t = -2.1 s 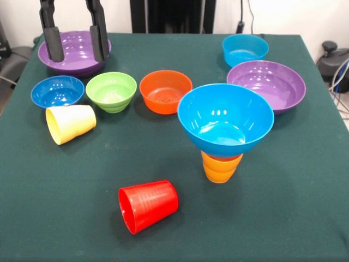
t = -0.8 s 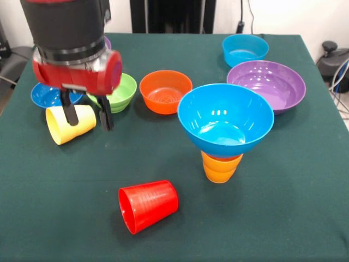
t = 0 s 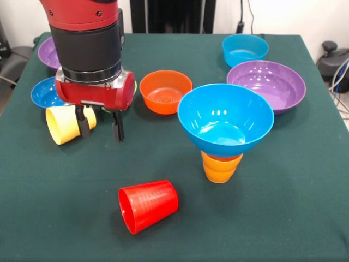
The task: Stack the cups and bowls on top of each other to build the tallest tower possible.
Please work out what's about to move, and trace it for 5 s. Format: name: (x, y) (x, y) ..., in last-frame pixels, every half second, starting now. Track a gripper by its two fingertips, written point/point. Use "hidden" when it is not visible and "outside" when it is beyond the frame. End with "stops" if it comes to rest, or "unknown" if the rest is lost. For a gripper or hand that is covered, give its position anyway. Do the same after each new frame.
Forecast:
green bowl: (111, 92) (111, 92) (111, 92) (111, 92) (111, 92) (111, 92) (111, 92) (111, 92) (112, 92) (113, 97) (115, 102)
small dark blue bowl: (58, 94) (58, 94) (58, 94) (58, 94) (58, 94) (58, 94) (58, 94) (58, 94) (59, 93) (67, 94) (73, 98)
yellow cup: (70, 123) (70, 123) (70, 123) (70, 123) (70, 123) (70, 123) (70, 123) (70, 123) (70, 124) (76, 130) (85, 139)
gripper: (116, 139)/(92, 136) (107, 137)/(84, 134) (86, 137)/(64, 133) (83, 133)/(61, 130) (94, 121)/(73, 118) (101, 102)/(80, 99) (103, 93)/(83, 90) (103, 91)/(84, 89) (102, 95)/(83, 92) (114, 117)/(96, 115) (113, 120)/(95, 118)

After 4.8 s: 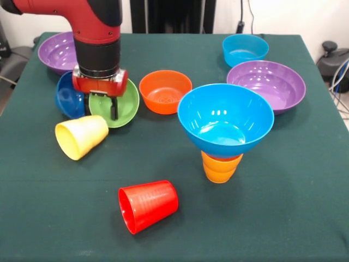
green bowl: (114, 102) (115, 102) (115, 102) (115, 102) (111, 105) (90, 85) (83, 71) (90, 66) (96, 54) (100, 28) (108, 4)
yellow cup: (81, 136) (89, 142) (89, 142) (86, 140) (79, 140) (68, 144) (57, 143) (48, 141) (42, 138) (39, 138) (39, 138)
gripper: (113, 119)/(94, 117) (113, 120)/(94, 117) (112, 120)/(95, 117) (112, 120)/(95, 117) (100, 114)/(90, 112) (65, 87)/(65, 87) (58, 69)/(58, 69) (68, 70)/(68, 70) (71, 57)/(71, 57) (69, 22)/(69, 22) (76, 4)/(76, 4)

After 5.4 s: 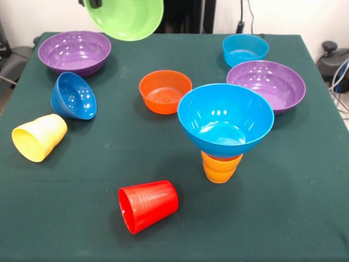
green bowl: (123, 4) (158, 7) (190, 25) (219, 50) (240, 63) (257, 51) (261, 38) (261, 36) (252, 36) (241, 38) (236, 46)
gripper: (93, 5)/(93, 5) (128, 8)/(128, 8) (157, 29)/(157, 29) (191, 64)/(191, 64) (214, 77)/(214, 77) (228, 67)/(228, 67) (231, 53)/(231, 53) (233, 52)/(233, 52) (218, 51)/(218, 51) (211, 51)/(211, 51) (206, 62)/(206, 62)

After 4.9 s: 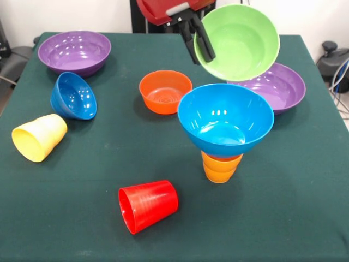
green bowl: (237, 43) (232, 58) (230, 69) (231, 73) (235, 73) (239, 74) (240, 78) (240, 83) (234, 89) (228, 93) (227, 98)
gripper: (206, 61)/(206, 61) (202, 77)/(202, 77) (199, 87)/(199, 87) (201, 89)/(201, 89) (206, 89)/(206, 89) (209, 89)/(209, 89) (212, 94)/(212, 94) (210, 102)/(210, 102) (205, 105)/(205, 105) (199, 109)/(199, 109) (198, 114)/(198, 114)

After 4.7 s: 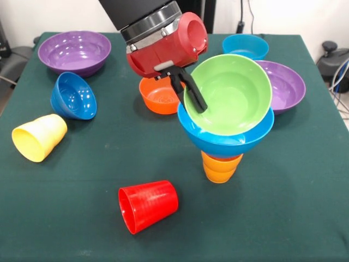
green bowl: (228, 95) (226, 100) (225, 102) (228, 102) (230, 103) (230, 103) (231, 102) (238, 101) (252, 99) (260, 99) (262, 100)
gripper: (199, 111)/(199, 111) (197, 115)/(197, 115) (196, 116)/(196, 116) (200, 117)/(200, 117) (202, 117)/(202, 117) (201, 117)/(201, 117) (201, 117)/(201, 117) (210, 116)/(210, 116) (225, 113)/(225, 113) (233, 114)/(233, 114) (233, 114)/(233, 114)

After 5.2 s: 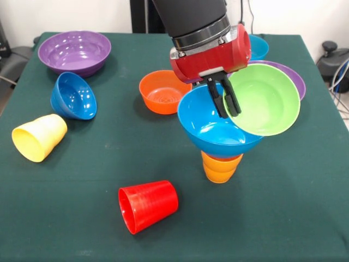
green bowl: (262, 100) (259, 100) (248, 102) (232, 106) (227, 108) (224, 108) (223, 106) (219, 101) (215, 95) (210, 92) (199, 93)
gripper: (233, 114)/(233, 114) (230, 115)/(230, 115) (218, 116)/(218, 116) (200, 121)/(200, 121) (196, 122)/(196, 122) (195, 122)/(195, 122) (193, 119)/(193, 119) (187, 114)/(187, 114) (182, 107)/(182, 107) (182, 103)/(182, 103) (168, 103)/(168, 103)

